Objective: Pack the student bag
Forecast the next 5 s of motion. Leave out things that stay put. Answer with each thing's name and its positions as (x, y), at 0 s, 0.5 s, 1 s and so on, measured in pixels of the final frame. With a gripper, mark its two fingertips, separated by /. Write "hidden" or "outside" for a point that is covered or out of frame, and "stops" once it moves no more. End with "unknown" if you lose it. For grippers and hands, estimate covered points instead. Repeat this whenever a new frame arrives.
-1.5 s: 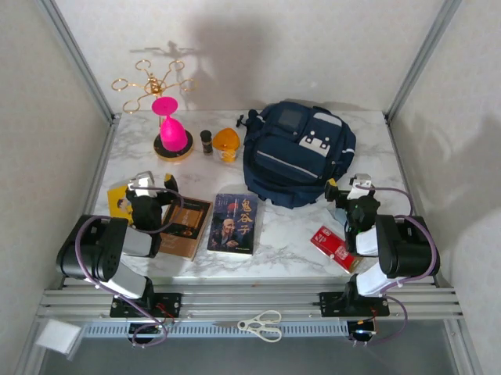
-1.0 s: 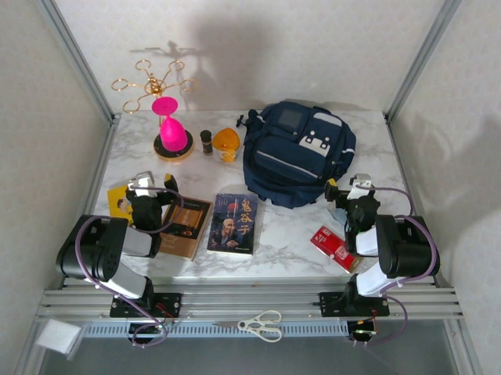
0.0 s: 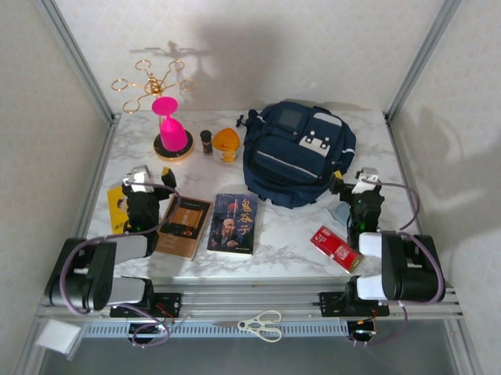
navy blue backpack: (297, 154) (297, 154) (297, 154) (290, 153) (288, 151) (287, 150) (286, 149) (288, 148) (304, 142) (299, 145) (298, 145)
robot's left gripper: (137, 175)/(164, 169) (141, 167)/(159, 152) (203, 183)/(222, 174) (237, 187)/(259, 181) (248, 186)/(270, 181) (281, 197)/(304, 194) (290, 194)/(312, 192) (287, 193)/(306, 191) (282, 175)/(299, 175) (292, 188)/(310, 190) (311, 189)/(324, 193)
robot's right gripper: (339, 173)/(366, 177) (344, 162)/(364, 178) (314, 181)/(331, 197) (286, 175)/(303, 190) (301, 167)/(319, 183) (326, 169)/(338, 182) (322, 165)/(330, 173) (328, 163)/(328, 163) (333, 157)/(333, 157) (330, 162)/(330, 163) (329, 162)/(329, 162)

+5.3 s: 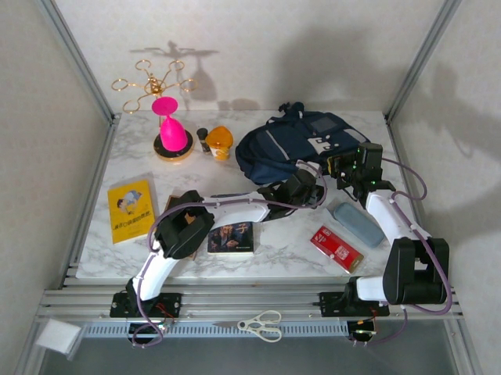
navy blue backpack: (297, 145) (297, 145) (303, 145) (307, 144) (308, 144) (309, 144) (307, 144) (307, 144) (309, 144) (310, 147) (311, 150)
robot's left gripper: (311, 186)/(323, 190) (318, 175)/(323, 176) (318, 181)/(318, 181) (305, 187)/(305, 187) (313, 189)/(313, 189) (310, 186)/(322, 186) (307, 179)/(320, 177) (309, 174)/(311, 174) (294, 186)/(296, 186) (298, 186)/(299, 186) (299, 186)/(300, 186)
robot's right gripper: (329, 162)/(329, 162) (329, 160)/(329, 161) (330, 162)/(330, 162) (345, 159)/(345, 160) (346, 157)/(346, 158) (344, 156)/(344, 157) (343, 153)/(343, 153) (342, 153)/(342, 154) (347, 154)/(347, 155) (347, 149)/(354, 168) (315, 175)/(323, 198)

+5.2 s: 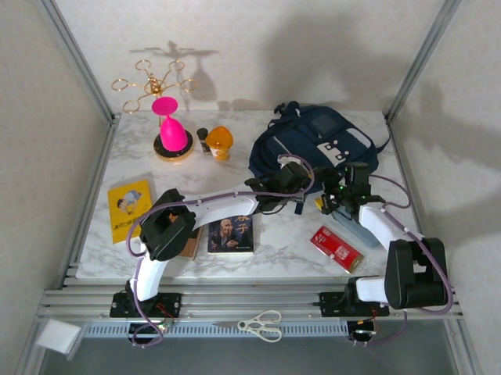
navy blue backpack: (312, 150) (312, 149) (321, 149) (324, 149) (327, 151) (327, 151) (329, 149) (331, 145) (332, 142) stops
robot's left gripper: (300, 186)/(300, 186) (298, 186)/(299, 186) (283, 180)/(283, 180) (284, 182)/(284, 182) (280, 175)/(281, 175) (277, 176)/(280, 177) (273, 178)/(282, 182) (285, 178)/(295, 184) (286, 175)/(297, 181) (292, 157)/(303, 163) (294, 162)/(303, 167)
robot's right gripper: (310, 176)/(315, 199) (314, 183)/(315, 185) (335, 175)/(335, 176) (333, 172)/(337, 180) (315, 177)/(327, 200) (303, 176)/(309, 197) (308, 186)/(309, 187) (320, 167)/(320, 168) (319, 160)/(320, 161) stops

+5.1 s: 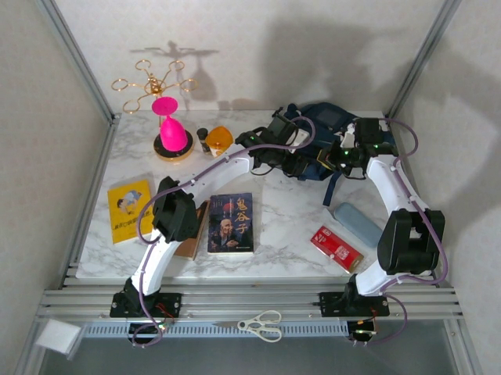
navy blue backpack: (332, 141) (332, 141) (327, 142) (318, 143) (321, 144) stops
robot's left gripper: (294, 162)/(303, 167) (298, 163)/(304, 166) (297, 166)/(297, 167) (275, 172)/(275, 173) (277, 182)/(282, 184) (280, 166)/(287, 170) (279, 173)/(290, 173) (286, 172)/(295, 170) (291, 174)/(298, 172) (294, 175)/(297, 174) (298, 176)/(298, 176)
robot's right gripper: (319, 159)/(319, 160) (319, 159)/(320, 160) (318, 160)/(318, 161) (304, 163)/(304, 163) (316, 165)/(317, 165) (314, 164)/(315, 165) (315, 164)/(315, 164) (315, 163)/(316, 163) (316, 163)/(317, 164) stops

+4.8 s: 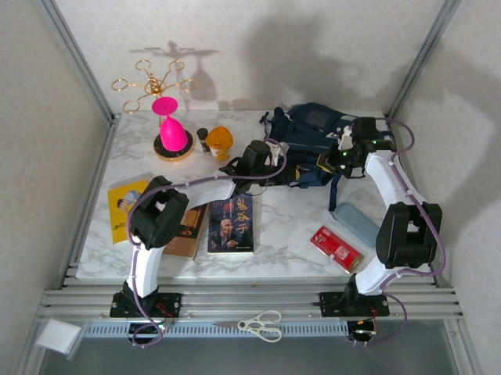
navy blue backpack: (324, 145) (326, 145) (326, 150) (326, 152) (326, 152) (326, 153) (325, 154) (331, 152) (333, 151) (333, 151) (328, 151)
robot's left gripper: (298, 176)/(299, 176) (291, 179)/(291, 179) (293, 183)/(293, 183) (292, 186)/(292, 186) (291, 187)/(291, 187) (287, 186)/(287, 186) (272, 186)/(272, 186) (281, 183)/(285, 184) (300, 175)/(310, 183) (306, 176)/(313, 182) (308, 179)/(308, 179)
robot's right gripper: (319, 164)/(319, 165) (324, 162)/(325, 163) (318, 164)/(333, 178) (304, 178)/(310, 201) (307, 175)/(306, 190) (308, 181)/(308, 181) (320, 181)/(320, 182) (334, 176)/(334, 177) stops

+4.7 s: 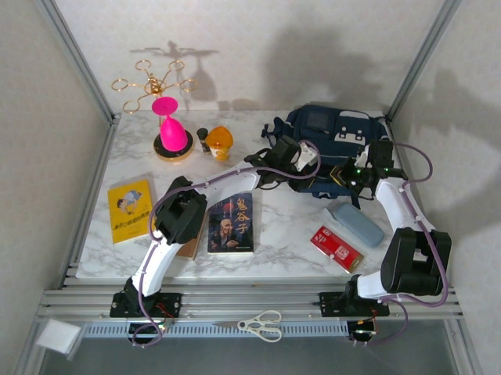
navy blue backpack: (333, 151) (324, 151) (315, 152) stops
robot's left gripper: (308, 178)/(312, 181) (299, 182)/(299, 182) (290, 186)/(290, 186) (304, 194)/(305, 194) (299, 199)/(299, 199) (297, 195)/(299, 195) (297, 192)/(305, 194) (303, 188)/(313, 189) (306, 189)/(316, 191) (306, 187)/(310, 187) (298, 185)/(300, 185)
robot's right gripper: (332, 175)/(332, 175) (324, 173)/(325, 173) (315, 172)/(316, 173) (326, 173)/(334, 180) (317, 183)/(324, 196) (318, 181)/(322, 190) (320, 180)/(320, 181) (319, 179)/(319, 179) (317, 177)/(317, 178) (315, 177)/(315, 178) (312, 177)/(312, 178)

